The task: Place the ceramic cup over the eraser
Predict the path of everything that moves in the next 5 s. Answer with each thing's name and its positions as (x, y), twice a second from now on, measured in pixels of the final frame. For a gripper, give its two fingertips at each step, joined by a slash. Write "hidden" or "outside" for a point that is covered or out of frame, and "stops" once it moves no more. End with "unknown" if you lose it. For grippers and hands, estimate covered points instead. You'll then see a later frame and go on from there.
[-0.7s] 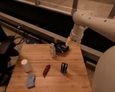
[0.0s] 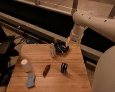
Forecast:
robot's right gripper: (67, 46)/(78, 46) (67, 46)/(78, 46) (67, 46)/(78, 46) (66, 46)/(77, 46) (64, 47)/(75, 46) (60, 47)/(71, 46) (57, 47)/(68, 46) (51, 49)/(62, 47) (37, 50)/(49, 47) (32, 50)/(44, 47) (27, 51)/(40, 48)

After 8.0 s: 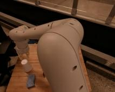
white ceramic cup: (27, 66) (27, 66) (27, 66) (27, 66) (27, 66) (27, 66) (27, 66) (27, 66) (27, 66) (27, 64) (29, 60)
robot's right gripper: (17, 61)/(32, 56) (19, 63)/(34, 59) (18, 63)/(33, 59) (19, 64)/(33, 60) (20, 63)/(33, 59) (19, 66)/(32, 61) (19, 65)/(32, 61) (19, 66)/(33, 62) (19, 66)/(32, 62) (22, 65)/(30, 63) (25, 63)/(26, 62)

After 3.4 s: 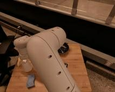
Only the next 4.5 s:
white ceramic cup: (27, 66) (27, 66) (27, 65) (29, 61) (30, 57) (32, 53) (33, 49) (33, 46) (32, 45) (30, 46)
robot's right gripper: (19, 66)/(32, 62) (19, 66)/(33, 62) (21, 66)/(31, 63) (25, 63)/(26, 63) (26, 56)/(26, 56) (28, 50)/(32, 49) (31, 48)/(35, 47) (31, 45)/(34, 44) (30, 44)/(34, 43) (28, 45)/(32, 43)

